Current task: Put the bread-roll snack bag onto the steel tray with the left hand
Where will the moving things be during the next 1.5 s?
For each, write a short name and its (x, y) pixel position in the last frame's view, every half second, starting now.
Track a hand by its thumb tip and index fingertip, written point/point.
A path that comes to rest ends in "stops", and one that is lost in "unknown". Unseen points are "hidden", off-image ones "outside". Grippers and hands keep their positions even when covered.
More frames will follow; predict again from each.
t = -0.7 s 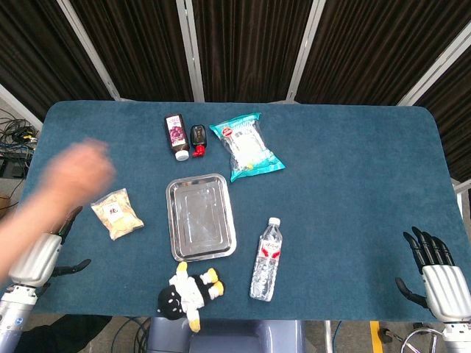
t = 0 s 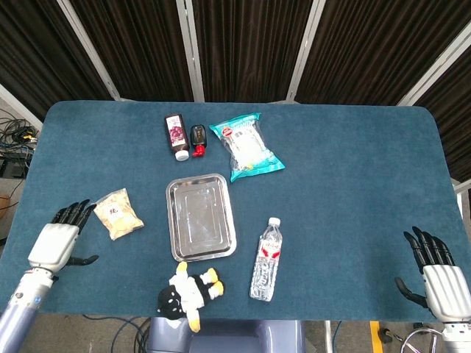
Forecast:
bread-roll snack bag: (117, 214) (121, 214) (133, 215) (180, 221)
left robot hand: (99, 257)/(96, 204) (120, 238)/(121, 195) (134, 227)/(130, 199) (162, 231)/(164, 189)

